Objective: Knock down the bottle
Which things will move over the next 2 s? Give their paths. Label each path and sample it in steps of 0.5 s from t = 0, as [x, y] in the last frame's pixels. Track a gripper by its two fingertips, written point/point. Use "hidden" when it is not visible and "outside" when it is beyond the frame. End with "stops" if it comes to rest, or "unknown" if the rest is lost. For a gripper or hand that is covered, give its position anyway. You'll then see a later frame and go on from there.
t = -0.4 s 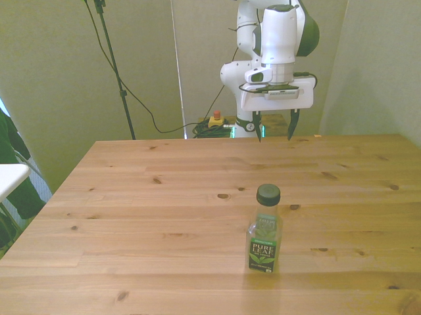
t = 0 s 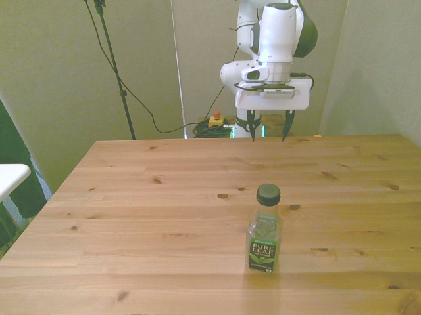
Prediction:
clear Pure Leaf bottle: [265, 233] [265, 233] [265, 233] [265, 238] [264, 243]
gripper: [254, 137]/[281, 137] [248, 145]/[281, 148] [249, 162]/[281, 167] [256, 182]/[274, 186] [260, 202]/[262, 202]

